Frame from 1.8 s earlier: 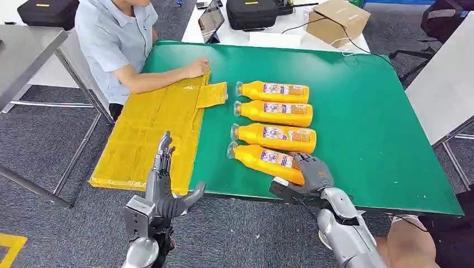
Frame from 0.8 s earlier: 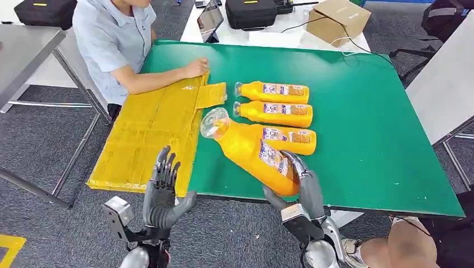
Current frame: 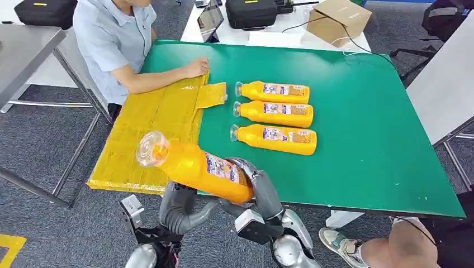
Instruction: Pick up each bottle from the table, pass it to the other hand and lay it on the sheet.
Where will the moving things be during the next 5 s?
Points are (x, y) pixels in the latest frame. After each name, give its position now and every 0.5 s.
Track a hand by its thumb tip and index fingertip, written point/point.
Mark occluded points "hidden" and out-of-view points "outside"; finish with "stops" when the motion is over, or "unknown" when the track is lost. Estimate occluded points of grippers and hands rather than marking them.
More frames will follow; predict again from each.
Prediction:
orange detergent bottle: (201, 170) (191, 169) (180, 168) (176, 156) (175, 137) (174, 117) (164, 143) (164, 150) stops
orange detergent bottle: (276, 138) (276, 138) (276, 138) (276, 138) (276, 138) (276, 138) (276, 138) (276, 138) (277, 139) (279, 157) (278, 167)
left robot hand: (218, 203)/(185, 157) (209, 193)/(185, 153) (199, 184)/(185, 150) (193, 167)/(180, 139) (189, 145)/(172, 123) (185, 124)/(164, 107) (185, 149)/(167, 129) (182, 160)/(174, 131) (185, 159)/(180, 120) (156, 134)/(145, 104) (124, 142)/(106, 117)
right robot hand: (221, 201)/(228, 159) (217, 200)/(210, 155) (213, 198)/(192, 151) (208, 201)/(185, 154) (203, 208)/(185, 162) (199, 215)/(185, 170) (198, 209)/(190, 162) (208, 191)/(219, 133) (206, 191)/(227, 133) (220, 191)/(237, 141) (253, 195)/(266, 150)
person's right hand: (205, 61)/(209, 68) (205, 60)/(208, 68) (204, 60)/(208, 67) (204, 60)/(207, 67) (204, 60)/(207, 67) (204, 60)/(207, 67) (203, 58)/(207, 65) (201, 52)/(205, 58) (228, 97)/(230, 106) (245, 142)/(245, 156) (214, 146)/(217, 161)

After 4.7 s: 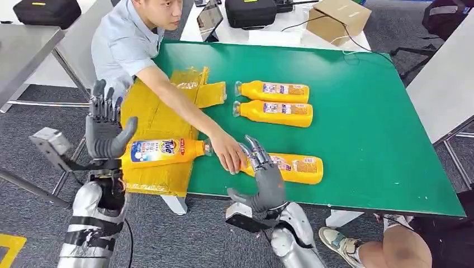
orange detergent bottle: (164, 150) (164, 150) (164, 108) (169, 73) (172, 71) (176, 69) (178, 66) stops
orange detergent bottle: (280, 167) (276, 167) (274, 166) (273, 165) (271, 161) (259, 158) (236, 157) (205, 161) (180, 166) (180, 159) (173, 136)
left robot hand: (134, 119)/(120, 97) (117, 157)/(97, 131) (114, 172)/(91, 142) (121, 168)/(100, 136) (125, 168)/(107, 134) (144, 171)/(120, 146) (176, 185)/(153, 157) (196, 192)/(181, 149) (198, 180)/(185, 132) (196, 168)/(185, 136) (190, 147)/(165, 121)
right robot hand: (230, 192)/(241, 145) (269, 197)/(283, 154) (284, 193)/(300, 152) (282, 185)/(294, 145) (279, 178)/(290, 146) (273, 180)/(280, 151) (254, 182)/(261, 150) (227, 186)/(234, 147) (207, 189)/(209, 148) (209, 195)/(194, 144) (201, 194)/(199, 141)
person's right hand: (244, 150)/(245, 166) (194, 143)/(198, 158) (170, 98)/(175, 109) (173, 62)/(179, 69) (177, 60)/(185, 67) (189, 63)/(194, 70) (199, 74)/(202, 81) (201, 84)/(205, 90) stops

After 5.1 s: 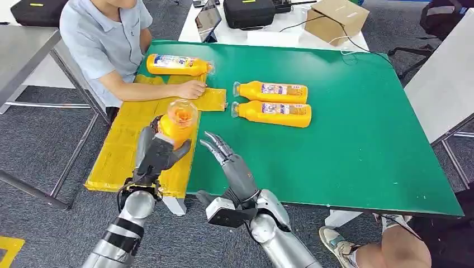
orange detergent bottle: (171, 131) (170, 141) (169, 147) (170, 155) (172, 155) (173, 155) (173, 154) (163, 110) (163, 90) (170, 87) (171, 86)
orange detergent bottle: (273, 113) (273, 113) (273, 113) (273, 113) (276, 135) (279, 156) (278, 164) (278, 164) (277, 161) (277, 158) (259, 163)
left robot hand: (189, 143)/(160, 117) (187, 152)/(176, 127) (185, 159)/(180, 133) (190, 170)/(193, 130) (175, 161)/(164, 123) (161, 152)/(135, 117) (157, 170)/(124, 125) (168, 166)/(138, 119) (171, 169)/(143, 122) (171, 178)/(144, 131) (166, 175)/(135, 131)
right robot hand: (199, 194)/(201, 141) (210, 187)/(204, 139) (207, 187)/(201, 139) (209, 187)/(202, 141) (219, 195)/(219, 147) (229, 203)/(236, 153) (267, 204)/(278, 161) (271, 185)/(284, 148) (271, 175)/(284, 143) (269, 171)/(281, 145) (264, 182)/(267, 153)
person's right hand: (202, 84)/(206, 90) (201, 84)/(205, 90) (203, 84)/(207, 90) (201, 80)/(204, 85) (220, 110)/(220, 119) (238, 139)/(235, 154) (232, 140)/(228, 157) (193, 102)/(196, 115) (183, 96)/(187, 104) (191, 109)/(194, 115) (193, 112)/(195, 117)

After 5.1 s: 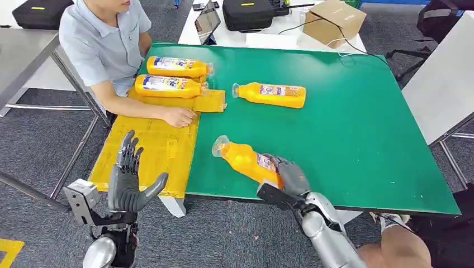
orange detergent bottle: (254, 164) (240, 153) (191, 164) (189, 170) (182, 170) (173, 164) (162, 146) (154, 126) (157, 134) (166, 146) (176, 153)
left robot hand: (165, 174)/(133, 131) (196, 197)/(170, 144) (194, 184)/(173, 135) (199, 185)/(177, 138) (198, 181)/(182, 144) (190, 172)/(180, 145) (179, 154)/(159, 132) (173, 135)/(149, 112) (175, 143)/(165, 120) (187, 148)/(181, 119) (201, 141)/(195, 101)
right robot hand: (263, 185)/(264, 155) (242, 182)/(254, 144) (207, 192)/(204, 153) (200, 194)/(196, 154) (197, 194)/(190, 152) (190, 197)/(181, 148) (181, 200)/(178, 147) (183, 200)/(179, 151) (182, 201)/(173, 153) (177, 202)/(169, 153) (174, 202)/(168, 152)
person's right hand: (193, 112)/(195, 117) (193, 110)/(195, 115) (194, 110)/(196, 115) (194, 110)/(196, 115) (194, 110)/(196, 115) (194, 110)/(196, 115) (194, 110)/(196, 115) (196, 103)/(200, 111) (206, 77)/(210, 87) (227, 71)/(227, 81) (254, 85)/(248, 95)

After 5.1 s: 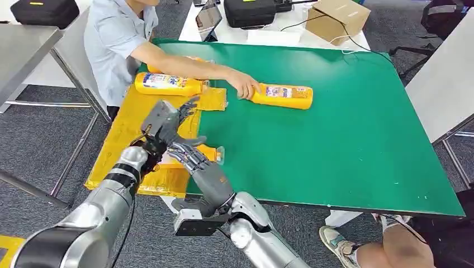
orange detergent bottle: (178, 155) (178, 155) (176, 154) (171, 137) (163, 108) stops
orange detergent bottle: (277, 96) (281, 160) (274, 163) (272, 161) (272, 160) (273, 149) (252, 147) (234, 136) (216, 126) (177, 154) (167, 161)
left robot hand: (204, 139)/(198, 98) (161, 129)/(131, 93) (157, 170)/(108, 127) (170, 175)/(126, 129) (184, 175)/(144, 126) (185, 179)/(152, 131) (184, 179)/(153, 132) (194, 190)/(167, 138) (203, 200)/(181, 145) (202, 186)/(174, 141) (199, 180)/(178, 131)
right robot hand: (173, 202)/(168, 152) (185, 223)/(184, 163) (258, 193)/(264, 150) (280, 186)/(287, 145) (278, 178)/(290, 139) (273, 163)/(287, 141) (268, 172)/(270, 144) (248, 168)/(253, 135) (227, 164)/(237, 126) (204, 189)/(200, 147) (199, 192)/(183, 151)
person's right hand: (260, 88)/(252, 98) (254, 149)/(247, 161) (238, 146)/(236, 157) (204, 128)/(205, 145) (191, 100)/(193, 115) (121, 84)/(123, 91) (125, 96)/(125, 103) stops

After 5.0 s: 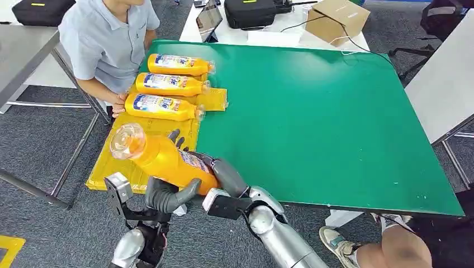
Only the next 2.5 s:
orange detergent bottle: (167, 161) (169, 154) (169, 137) (169, 133) (170, 142) (171, 152)
left robot hand: (199, 180)/(178, 131) (197, 172)/(185, 137) (190, 155)/(165, 130) (186, 151)/(161, 126) (188, 160)/(176, 129) (190, 169)/(191, 131)
right robot hand: (199, 192)/(183, 151) (192, 195)/(184, 146) (188, 196)/(190, 144) (190, 195)/(194, 145) (193, 195)/(193, 146) (196, 195)/(192, 148)

